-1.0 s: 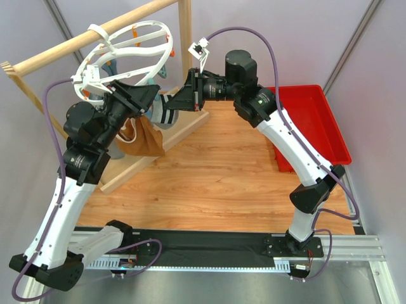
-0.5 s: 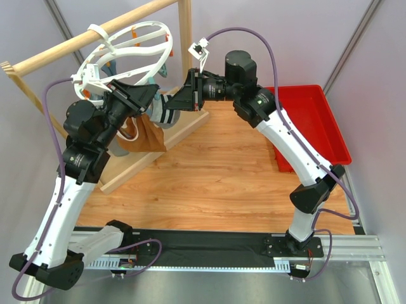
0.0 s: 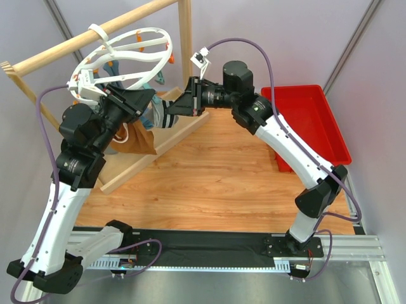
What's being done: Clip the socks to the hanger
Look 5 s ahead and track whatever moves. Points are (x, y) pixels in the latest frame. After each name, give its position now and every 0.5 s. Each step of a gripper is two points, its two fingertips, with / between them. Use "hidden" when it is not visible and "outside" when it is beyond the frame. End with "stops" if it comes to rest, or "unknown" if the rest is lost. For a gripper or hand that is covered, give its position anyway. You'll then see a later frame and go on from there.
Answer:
grey sock with black stripes: (164, 114) (170, 124) (167, 110) (166, 108) (166, 108) (163, 110) (162, 111) (163, 110) (165, 110) (163, 111) (161, 108)
robot's left gripper: (149, 92)/(151, 89) (141, 90)/(143, 88) stops
robot's right gripper: (166, 110)/(167, 110) (174, 106)/(175, 106) (171, 96)/(171, 96) (170, 95)/(170, 95) (170, 95)/(170, 95) (167, 97)/(167, 97) (166, 98)/(166, 98) (167, 97)/(167, 97) (169, 98)/(169, 98) (168, 99)/(168, 99) (164, 96)/(164, 96)

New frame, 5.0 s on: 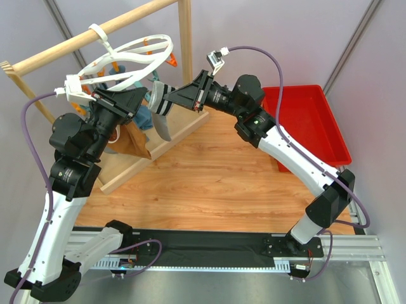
grey sock with black stripes: (161, 108) (159, 110) (160, 111) (162, 112) (159, 110) (156, 109) (154, 110) (154, 120) (154, 129) (154, 124) (155, 125)
robot's left gripper: (141, 90)/(143, 87) (140, 90)/(142, 88) (139, 90)/(141, 88) (139, 90)/(141, 88) (140, 90)/(142, 88) (140, 90)/(142, 88) (136, 94)/(143, 86) (131, 108)/(141, 99) (133, 146)/(145, 146) (149, 179)/(162, 178) (170, 189)/(176, 187)
robot's right gripper: (164, 96)/(164, 96) (164, 98)/(164, 98) (164, 100)/(164, 100) (166, 100)/(166, 101) (163, 98)/(164, 98) (159, 97)/(160, 97) (157, 95)/(157, 95) (155, 101)/(160, 105) (189, 132)/(201, 131) (223, 174)/(241, 171) (238, 186)/(250, 185)

